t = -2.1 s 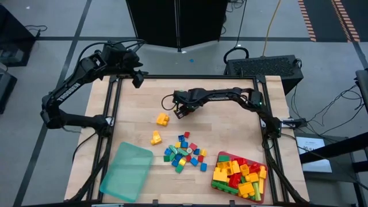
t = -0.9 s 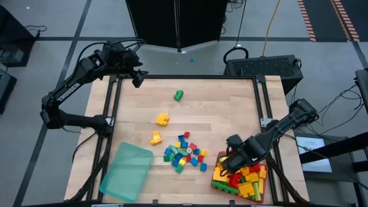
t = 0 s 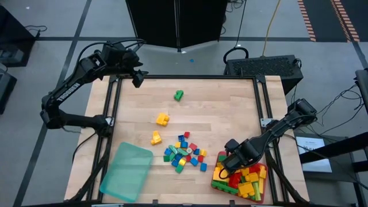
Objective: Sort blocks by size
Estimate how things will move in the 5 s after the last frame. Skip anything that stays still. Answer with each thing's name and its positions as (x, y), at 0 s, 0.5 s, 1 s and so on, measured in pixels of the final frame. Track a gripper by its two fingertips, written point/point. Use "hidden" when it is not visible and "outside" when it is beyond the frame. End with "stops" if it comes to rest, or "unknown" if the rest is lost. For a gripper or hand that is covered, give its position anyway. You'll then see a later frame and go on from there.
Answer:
large green block: (179, 95) (179, 95) (179, 95) (179, 95) (179, 95) (179, 95) hidden hidden (181, 91) (182, 91) (191, 95)
robot's right gripper: (237, 163)/(241, 159) (234, 166)/(240, 159) (225, 158)/(232, 151) (186, 103)/(193, 100) (170, 95)/(177, 93) (176, 93)/(183, 91) (176, 95)/(184, 94) (178, 95)/(179, 95) (175, 90)/(179, 89) (176, 89)/(184, 88) (180, 90)/(187, 90)

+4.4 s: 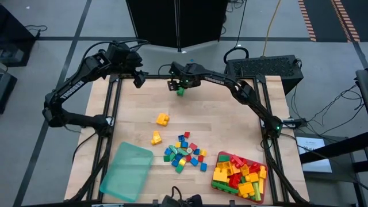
large green block: (181, 91) (189, 94) (197, 97) (200, 98) (200, 98) (201, 99) hidden hidden hidden hidden (256, 172)
robot's left gripper: (142, 66)/(147, 73) (142, 66)/(147, 74) (142, 65)/(148, 73) (142, 66)/(147, 74) (142, 66)/(147, 74) (142, 66)/(147, 74) (143, 65)/(148, 73) (143, 65)/(148, 72) (143, 64)/(149, 71) (145, 64)/(151, 70) (149, 65)/(155, 72)
robot's right gripper: (176, 89)/(185, 87) (180, 90)/(187, 90) (198, 97)/(201, 96) (201, 92)/(204, 89) (198, 94)/(206, 88) (198, 104)/(205, 98) (200, 103)/(203, 100) (223, 114)/(227, 111) (250, 156)/(255, 154) (260, 175)/(265, 173) (255, 176)/(260, 174)

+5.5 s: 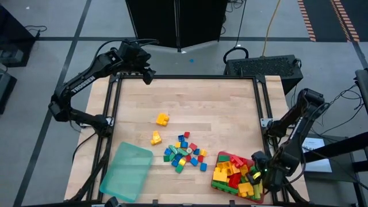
large yellow block: (163, 120) (163, 120) (163, 120) (163, 120) (163, 120) (163, 120) (168, 117) (174, 115) (181, 108) (188, 89) (188, 90)
robot's left gripper: (149, 65)/(155, 72) (149, 66)/(154, 73) (143, 79)/(148, 85) (151, 98)/(157, 102) (152, 112)/(159, 115) (155, 116)/(162, 118) (162, 121)/(169, 123) (171, 120)/(171, 120) (184, 113)/(184, 113) (189, 94)/(189, 94) (189, 97)/(189, 97)
robot's right gripper: (252, 180)/(263, 176) (249, 157)/(260, 154) (219, 128)/(229, 123) (215, 123)/(225, 117) (215, 122)/(225, 115) (215, 122)/(225, 115) (215, 122)/(224, 115) (215, 122)/(224, 115) (213, 113)/(222, 105) (205, 92)/(214, 85) (203, 94)/(209, 82)

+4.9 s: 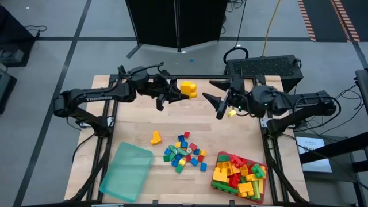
large yellow block: (188, 90) (187, 89) (187, 88) (187, 87) (187, 87) (187, 87) (187, 87) (187, 87) (187, 87) (188, 86) (212, 93)
robot's left gripper: (189, 97)/(189, 97) (189, 96)/(189, 96) (189, 95)/(189, 95) (189, 95)/(189, 95) (190, 96)/(190, 96) (190, 95)/(190, 96) (190, 96)/(190, 96) (190, 96)/(190, 97) (190, 96)/(190, 96) (191, 94)/(187, 102) (184, 84)/(183, 92)
robot's right gripper: (203, 94)/(209, 83) (198, 91)/(205, 80) (188, 93)/(193, 83) (186, 87)/(190, 76) (184, 84)/(187, 76) (184, 85)/(187, 77) (184, 87)/(188, 76) (181, 90)/(183, 84) (181, 87)/(182, 83) (181, 87)/(183, 83) (203, 93)/(205, 89)

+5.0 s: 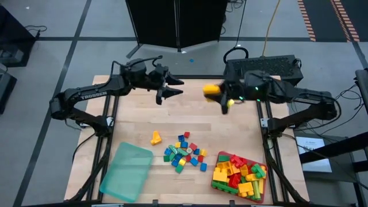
large yellow block: (212, 93) hidden hidden (246, 174) stops
robot's left gripper: (184, 84)/(183, 92) (181, 81)/(181, 89) (180, 80)/(180, 87) (180, 80)/(180, 87) (180, 80)/(180, 87) (170, 91)/(171, 98) (155, 111)/(153, 119) (156, 128)/(148, 134) (160, 131)/(152, 135) (161, 133)/(154, 137) (162, 135)/(156, 139)
robot's right gripper: (203, 93)/(205, 89) (230, 152)/(232, 149) (235, 181)/(237, 178) (238, 179)/(241, 177) (234, 177)/(240, 171) (231, 171)/(238, 164) (229, 153)/(235, 144) (229, 152)/(235, 143) stops

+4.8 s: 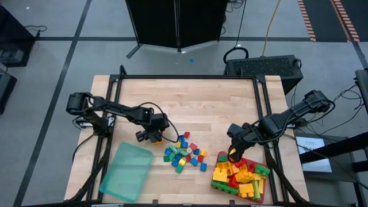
large yellow sloped block: (158, 139) (165, 133) (172, 128) (184, 119) (198, 109) (206, 103) (208, 104) (209, 106) (208, 108) (208, 108) (211, 107)
robot's left gripper: (162, 134)/(155, 138) (162, 137)/(159, 139) (167, 128)/(165, 130) (183, 112)/(182, 115) (195, 107)/(194, 111) (207, 105)/(207, 109) (209, 103)/(209, 107) (210, 109)/(209, 114) (210, 112)/(209, 117) (210, 113)/(209, 117) (210, 110)/(209, 115)
robot's right gripper: (228, 152)/(234, 142) (227, 150)/(233, 141) (224, 147)/(231, 138) (229, 134)/(236, 126) (242, 114)/(247, 109) (229, 101)/(238, 89) (223, 110)/(227, 96) (212, 114)/(216, 99) (207, 114)/(209, 98) (198, 114)/(200, 100) (200, 112)/(200, 104)

